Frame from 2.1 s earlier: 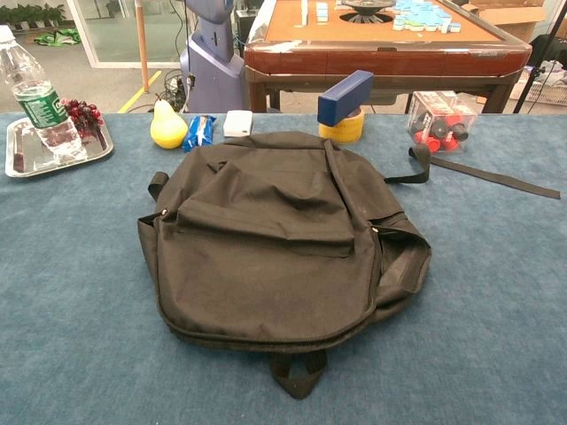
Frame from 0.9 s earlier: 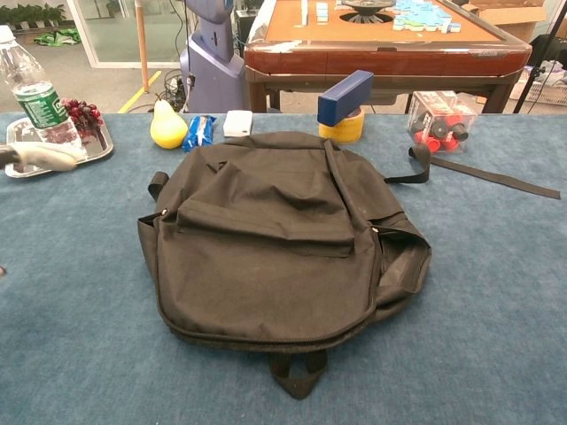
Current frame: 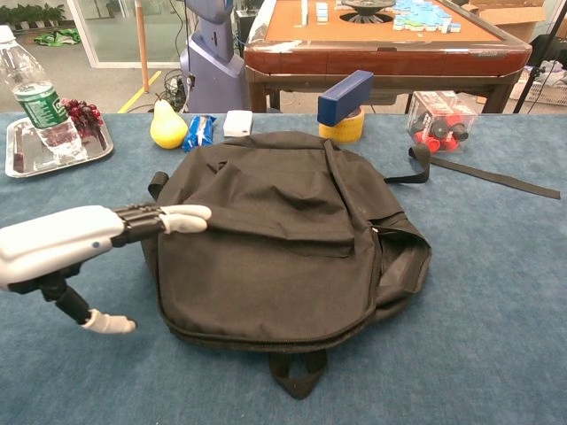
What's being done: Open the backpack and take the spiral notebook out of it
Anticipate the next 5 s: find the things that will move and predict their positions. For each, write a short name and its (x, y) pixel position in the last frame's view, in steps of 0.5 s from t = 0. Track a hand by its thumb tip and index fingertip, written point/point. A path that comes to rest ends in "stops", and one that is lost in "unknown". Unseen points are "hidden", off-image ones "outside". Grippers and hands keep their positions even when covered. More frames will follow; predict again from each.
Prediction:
black backpack: (282, 241) (282, 240) (283, 237) (282, 237) (282, 236) (280, 224) stops
left robot hand: (135, 326)/(206, 226) (173, 327)/(235, 228) (202, 303)/(249, 224) (196, 264)/(223, 238) (183, 215)/(206, 205) (187, 143)/(209, 123) (212, 112)/(229, 95) (207, 111)/(226, 98) (216, 114)/(232, 103) (218, 110)/(233, 101) (212, 106)/(228, 97)
right robot hand: outside outside outside outside outside outside outside (484, 231)/(436, 202) (394, 248)/(354, 218) (333, 281)/(297, 243) (313, 286)/(279, 247)

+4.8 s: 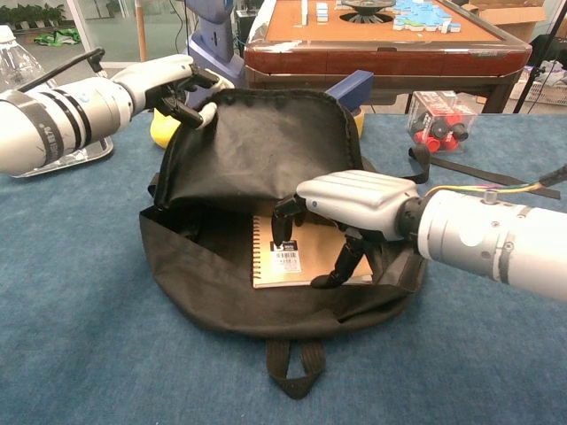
black backpack: (280, 221) (280, 220) (280, 220) (280, 219) (281, 217) (278, 217) (273, 213) stops
brown spiral notebook: (307, 240) (307, 240) (307, 240) (307, 239) (307, 239) (303, 236) (297, 231) (293, 224) (289, 217) (288, 211) (284, 208)
left robot hand: (214, 106)/(229, 97) (210, 105)/(226, 97) (207, 107)/(223, 98) (201, 108)/(218, 97) (198, 107)/(215, 97) (198, 109)/(214, 99) (197, 108)/(212, 98) (197, 109)/(213, 98) (200, 109)/(216, 98) (202, 108)/(218, 97) (206, 110)/(220, 98)
right robot hand: (313, 283)/(278, 245) (314, 290)/(279, 251) (319, 290)/(282, 244) (325, 289)/(277, 222) (334, 290)/(281, 225) (322, 290)/(271, 229) (314, 282)/(262, 217) (306, 267)/(261, 207) (299, 248)/(273, 218) (292, 229)/(282, 221) (288, 215)/(278, 206)

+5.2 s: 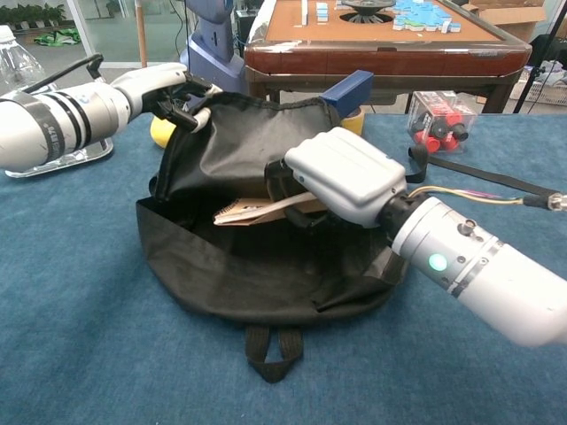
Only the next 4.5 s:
black backpack: (272, 215) (272, 215) (272, 215) (272, 218) (272, 219) (272, 221) (275, 227) stops
brown spiral notebook: (283, 206) (300, 182) (423, 75) (493, 47) (505, 74) (487, 112) (425, 119) (395, 165) (389, 208) (389, 208)
left robot hand: (207, 112)/(221, 99) (207, 111)/(221, 98) (199, 114)/(215, 98) (179, 146)/(196, 104) (108, 140)/(123, 102) (53, 134)/(67, 95) (55, 135)/(71, 97) (49, 125)/(64, 93) (43, 120)/(58, 89) outside
right robot hand: (286, 210)/(276, 200) (316, 159)/(305, 148) (483, 0)/(474, 0) outside outside (507, 65)/(497, 53) (429, 84)/(420, 73) (398, 124)/(377, 77) (411, 122)/(370, 23) outside

